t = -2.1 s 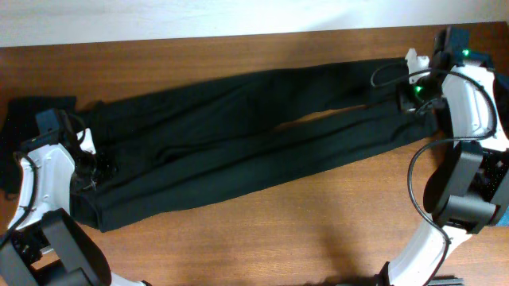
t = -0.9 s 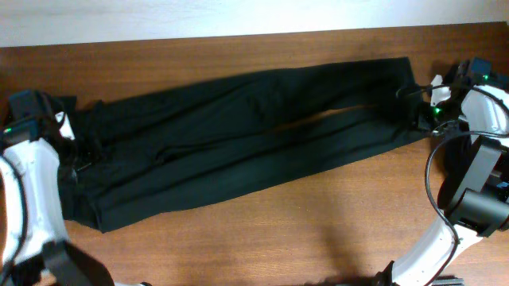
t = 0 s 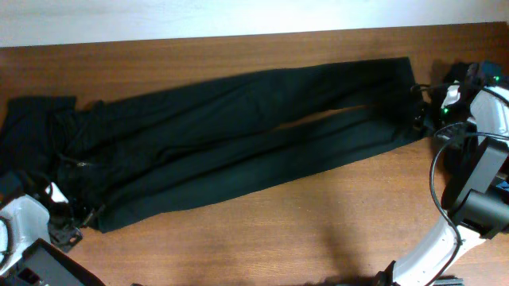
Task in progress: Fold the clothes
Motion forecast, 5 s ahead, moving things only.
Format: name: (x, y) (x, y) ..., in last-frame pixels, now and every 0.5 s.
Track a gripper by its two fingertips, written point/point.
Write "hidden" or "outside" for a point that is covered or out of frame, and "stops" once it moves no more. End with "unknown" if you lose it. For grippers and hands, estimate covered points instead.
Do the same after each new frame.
robot's left gripper: (81, 236)/(105, 206) (87, 237)/(109, 208) (90, 230)/(109, 206) stops
robot's right gripper: (411, 128)/(436, 141) (404, 136)/(429, 149) (403, 136)/(429, 149) (398, 138)/(429, 155) (398, 139)/(428, 156) (398, 139)/(429, 155) (398, 139)/(429, 155) (398, 139)/(429, 155) (400, 135)/(431, 149) (408, 127)/(441, 138) (407, 128)/(440, 139)

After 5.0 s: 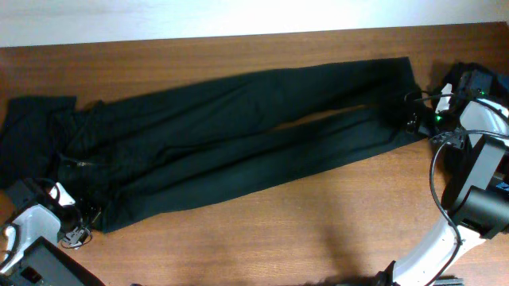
black trousers: (227, 137) (227, 137) (227, 136) (227, 136) (227, 136) (227, 136) (226, 135) (225, 130) (227, 123) (224, 121) (226, 115)
robot's left gripper: (89, 229)/(111, 199) (84, 222)/(106, 192) (106, 209)/(106, 209) (106, 213)/(110, 207) (106, 212)/(110, 206) (107, 211)/(109, 208) (103, 208)/(103, 207) (84, 182)/(84, 182) (78, 173)/(78, 173) (76, 161)/(76, 161) (67, 131)/(67, 131)
robot's right gripper: (407, 128)/(440, 139) (407, 128)/(440, 139) (407, 129)/(440, 140) (411, 126)/(444, 138) (412, 123)/(439, 134) (416, 128)/(427, 132) (422, 125)/(423, 125) (430, 105)/(430, 105) (434, 92)/(434, 92) (435, 91)/(435, 91) (444, 81)/(444, 82)

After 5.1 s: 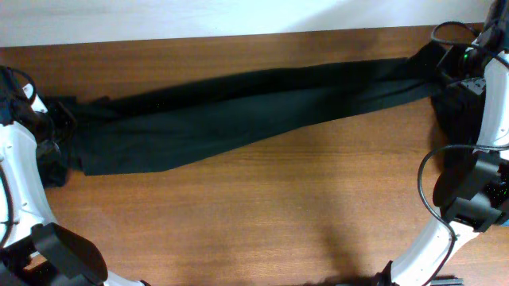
robot's left gripper: (67, 132)/(67, 132) (67, 134)/(67, 133) (60, 126)/(60, 126) (57, 125)/(57, 125) (70, 126)/(70, 125) (67, 112)/(67, 112) (77, 114)/(77, 114) (46, 117)/(72, 97) (48, 115)/(78, 96) (52, 111)/(81, 95) (69, 117)/(96, 104)
robot's right gripper: (447, 77)/(448, 77) (437, 84)/(438, 84) (438, 74)/(439, 74) (431, 54)/(431, 54) (432, 75)/(432, 75) (425, 78)/(425, 79) (419, 77)/(420, 77) (412, 66)/(441, 83) (404, 68)/(437, 82) (393, 86)/(425, 101) (391, 82)/(420, 102)

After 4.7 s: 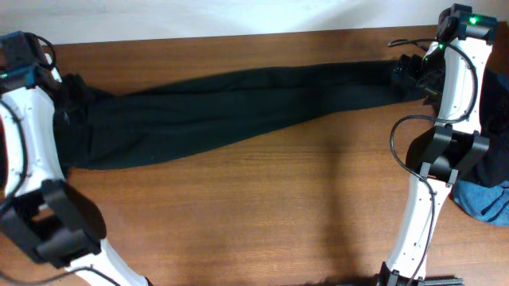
robot's right gripper: (391, 84)/(422, 101) (389, 83)/(417, 105) (380, 88)/(402, 108) (381, 90)/(396, 106) (378, 91)/(391, 107) (376, 102)/(382, 109) (383, 89)/(386, 93) (383, 66)/(385, 68) (379, 88)/(390, 101) (382, 94)/(396, 110) (378, 94)/(392, 110)

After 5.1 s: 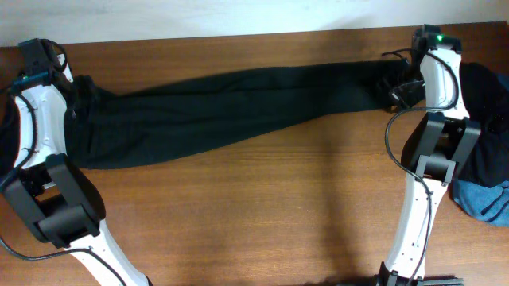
robot's right gripper: (377, 96)/(390, 111) (379, 102)/(379, 103) (384, 75)/(384, 75) (383, 74)/(383, 75) (380, 75)/(384, 81) (381, 76)/(385, 81) (379, 85)/(380, 87) (379, 73)/(379, 73) (376, 57)/(376, 57) (363, 46)/(380, 69) (361, 54)/(387, 71)

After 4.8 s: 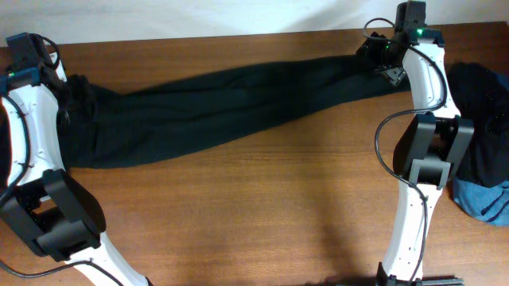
black trousers: (222, 110) (222, 110) (222, 110) (222, 110) (222, 110) (222, 119) (223, 126) (224, 129) (224, 130) (224, 132) (224, 134)
robot's left gripper: (58, 108)/(88, 96) (60, 109)/(91, 95) (97, 86)/(104, 83) (128, 87)/(132, 86) (135, 99)/(138, 98) (137, 118)/(139, 117) (142, 133)/(142, 133) (142, 132)/(142, 132) (141, 129)/(141, 129) (141, 130)/(141, 130) (141, 135)/(142, 135)
robot's right gripper: (360, 54)/(383, 73) (363, 57)/(395, 70) (377, 65)/(385, 66) (367, 74)/(367, 74) (363, 88)/(363, 88) (368, 108)/(368, 108) (369, 115)/(369, 116) (370, 76)/(370, 76) (369, 87)/(369, 87) (370, 107)/(370, 107) (371, 123)/(371, 123)

